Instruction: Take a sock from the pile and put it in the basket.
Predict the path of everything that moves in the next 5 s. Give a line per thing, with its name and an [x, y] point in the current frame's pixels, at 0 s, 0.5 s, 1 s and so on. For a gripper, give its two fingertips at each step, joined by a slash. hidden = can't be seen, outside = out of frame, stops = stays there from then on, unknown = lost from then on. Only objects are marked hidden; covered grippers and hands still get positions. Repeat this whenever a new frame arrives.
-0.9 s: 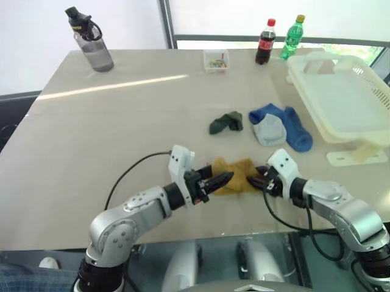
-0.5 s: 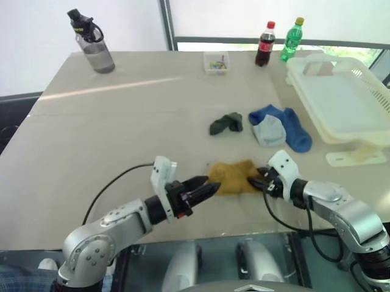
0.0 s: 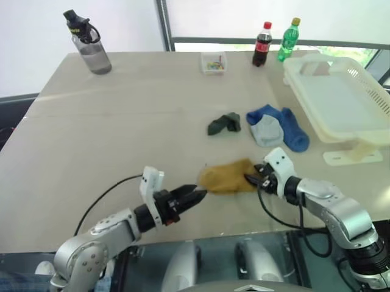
mustard yellow sock: [232, 177] [232, 174] [232, 172] [234, 171] [241, 171] [248, 171] [252, 172] [252, 173] [253, 173] [253, 173] [250, 172]
left gripper: [208, 191]/[197, 186] [212, 184]/[207, 182] [216, 182]/[212, 180] [222, 168]/[218, 166] [232, 163]/[229, 161] [243, 158]/[240, 156] [254, 163]/[251, 161] [255, 162]/[252, 161] [255, 158]/[251, 157] [248, 163]/[243, 161] [235, 164]/[226, 153]
right gripper: [244, 175]/[252, 166] [242, 170]/[252, 162] [242, 168]/[252, 161] [245, 167]/[254, 160] [254, 162]/[265, 156] [264, 157]/[276, 152] [262, 160]/[281, 157] [250, 168]/[268, 162] [247, 171]/[266, 166] [247, 175]/[266, 165] [244, 175]/[263, 164]

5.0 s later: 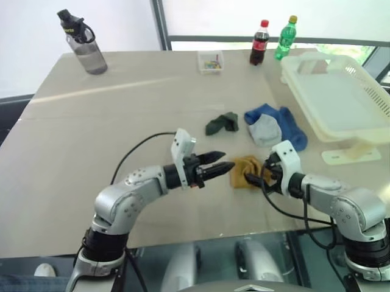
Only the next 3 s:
mustard yellow sock: [250, 172] [249, 172] [249, 173] [254, 159] [312, 105] [344, 110] [349, 114]
left gripper: [235, 164]/[226, 153] [232, 161]/[222, 149] [223, 164]/[213, 150] [215, 178]/[208, 159] [211, 175]/[205, 156] [211, 168]/[204, 149] [210, 164]/[203, 145]
right gripper: [244, 175]/[263, 164] [247, 172]/[254, 169] [249, 172]/[254, 170] [254, 158]/[259, 157] [313, 105]/[317, 103] [341, 106]/[346, 105] [352, 100]/[368, 98]

